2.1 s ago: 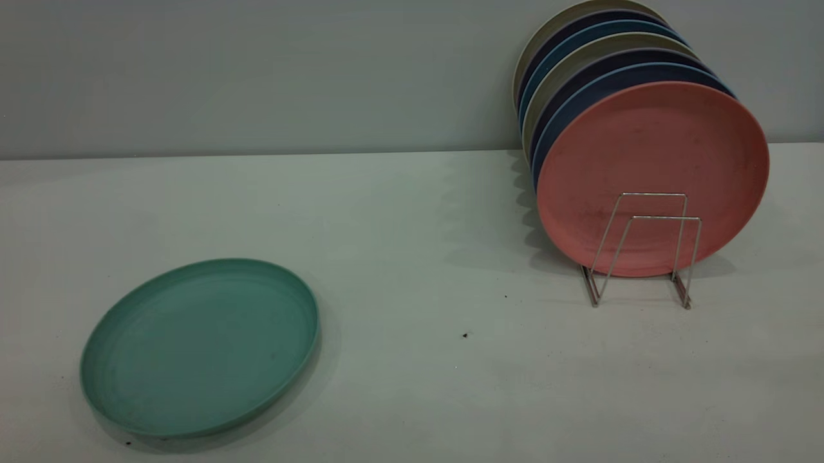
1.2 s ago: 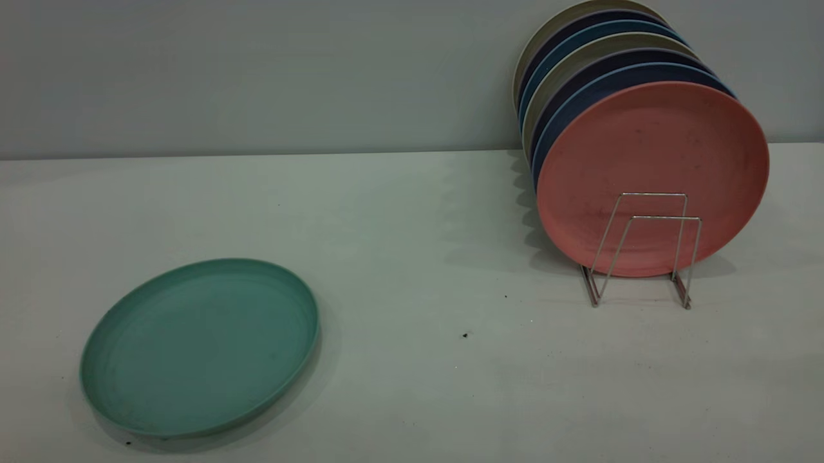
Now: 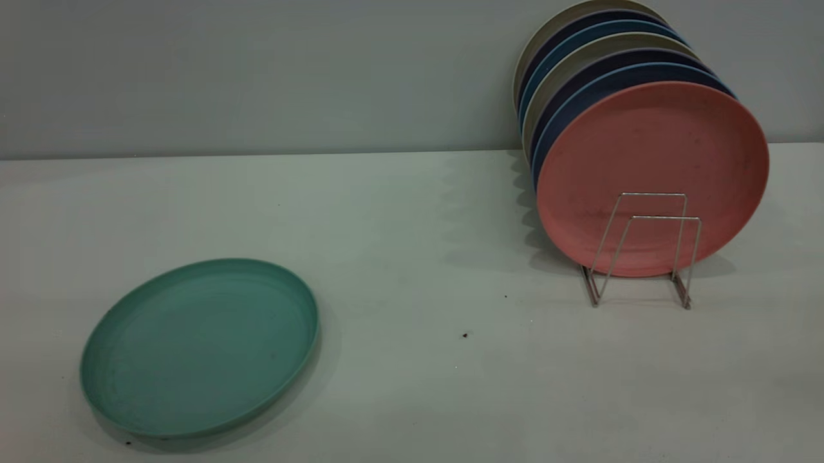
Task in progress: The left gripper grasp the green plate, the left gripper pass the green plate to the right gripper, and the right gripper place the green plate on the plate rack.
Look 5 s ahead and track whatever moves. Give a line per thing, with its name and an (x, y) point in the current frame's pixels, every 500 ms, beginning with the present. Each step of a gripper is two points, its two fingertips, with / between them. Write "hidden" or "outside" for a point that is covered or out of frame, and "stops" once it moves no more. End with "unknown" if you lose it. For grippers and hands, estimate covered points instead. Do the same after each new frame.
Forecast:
green plate: (200, 347) (200, 347) (200, 347) (200, 347) (200, 347) (210, 350) (222, 353) (256, 323) (316, 291) (345, 302) (359, 281)
robot's left gripper: outside outside outside outside/(30, 246) (61, 317)/(108, 313) (100, 349)/(142, 341) (134, 349)/(142, 347) (163, 318)/(165, 317) (238, 265)/(239, 264) (266, 270)/(266, 270) (271, 267)/(272, 267)
robot's right gripper: outside outside (607, 78)/(647, 85) (426, 262)/(468, 264) (403, 262)/(445, 266) (403, 261)/(444, 266) (403, 261)/(445, 265) (454, 218)/(492, 231) (437, 192)/(469, 212) (436, 202)/(467, 222) (455, 210)/(486, 228)

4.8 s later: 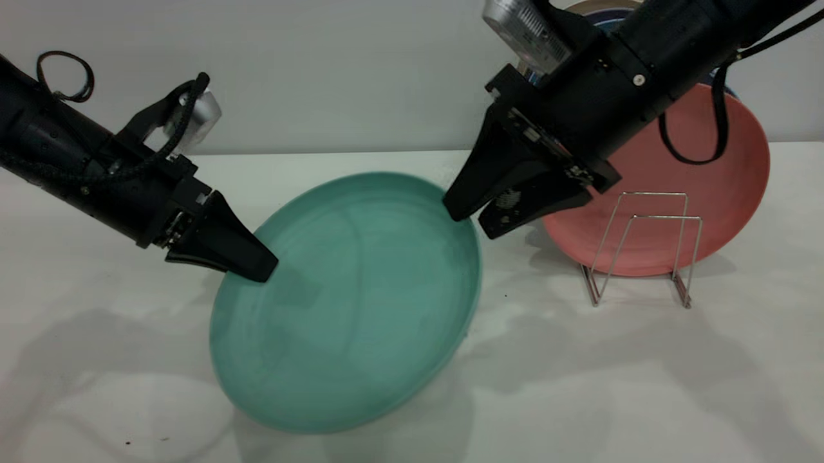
green plate: (345, 302) (374, 258) (380, 251) (410, 247) (486, 207) (618, 37) (669, 65) (663, 110) (658, 136) (655, 150) (651, 162)
robot's left gripper: (267, 271)/(268, 271) (288, 242)/(289, 242) (294, 238)/(298, 236) (289, 233)/(310, 212) (239, 127)/(255, 107) (210, 110)/(226, 89) stops
robot's right gripper: (450, 208)/(481, 226) (437, 213)/(468, 231) (441, 225)/(452, 229) (472, 225)/(480, 228) (540, 173)/(546, 173) outside (704, 11)/outside (697, 58)/(697, 48) (688, 92)/(688, 82) (702, 26)/(702, 15) (689, 67)/(689, 57)

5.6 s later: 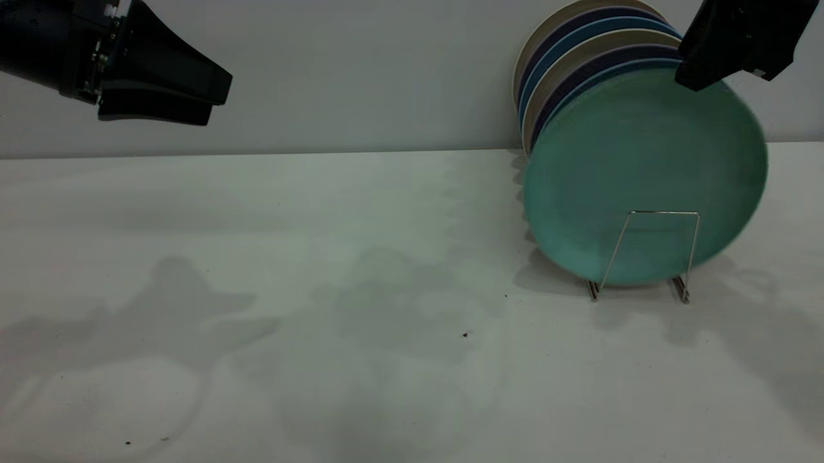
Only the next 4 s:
green plate: (646, 177) (659, 190) (664, 195) stops
robot's left gripper: (209, 110)/(225, 89) (203, 93)/(220, 66) outside outside outside outside outside outside outside
robot's right gripper: (687, 83)/(688, 61) (706, 41)/(713, 14) outside outside outside outside outside outside outside

